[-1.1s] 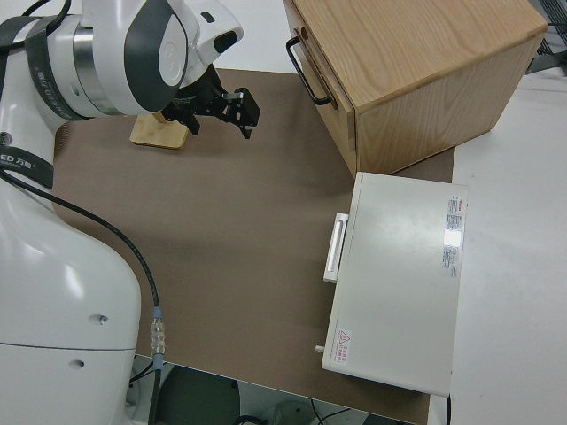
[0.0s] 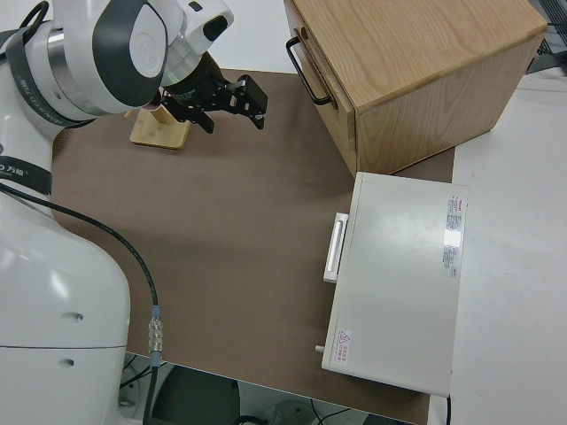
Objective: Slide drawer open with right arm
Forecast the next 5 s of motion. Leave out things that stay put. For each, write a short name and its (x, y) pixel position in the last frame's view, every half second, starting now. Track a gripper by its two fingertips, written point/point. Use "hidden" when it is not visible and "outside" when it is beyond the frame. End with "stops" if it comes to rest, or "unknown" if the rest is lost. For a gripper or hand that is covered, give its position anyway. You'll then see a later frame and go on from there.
wooden drawer with black handle: (379, 57) (379, 57) (379, 57) (379, 57) (379, 57) (379, 57) (379, 57) (379, 57) (379, 57) (347, 71) (318, 83)
small green carton: hidden hidden hidden hidden hidden hidden hidden hidden hidden (318, 95) (292, 106)
black robot gripper: (261, 128)/(211, 132) (261, 94)/(223, 113) (260, 60)/(234, 94) (265, 46)/(249, 85) (274, 45)/(266, 83) (284, 45)/(282, 81) (291, 50)/(291, 77) (298, 56)/(299, 73) (305, 61)/(307, 69) (272, 76)/(273, 84) (243, 88)/(245, 96)

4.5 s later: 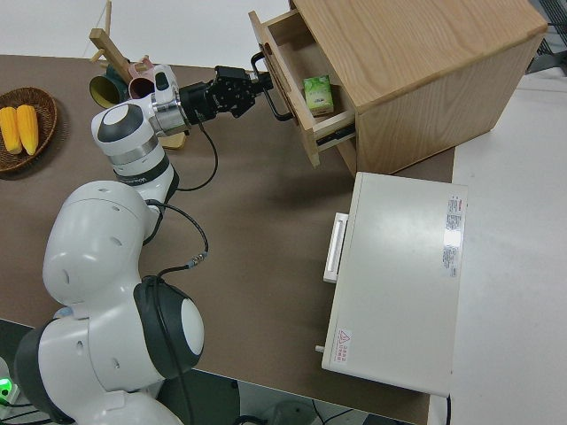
wooden drawer with black handle: (345, 72) (316, 84) (288, 96) (277, 100) (267, 105) stops
small green carton: (318, 95) (290, 107) (262, 119) (250, 124) (240, 129) stops
black robot gripper: (269, 77)/(271, 85) (241, 89)/(244, 97) (214, 101)/(216, 109) (202, 106)/(204, 114) (189, 110)/(193, 119) (175, 102)/(189, 126) (162, 104)/(172, 131) (150, 109)/(151, 134) (138, 113)/(128, 135) (179, 113)/(148, 125) (221, 112)/(167, 115)

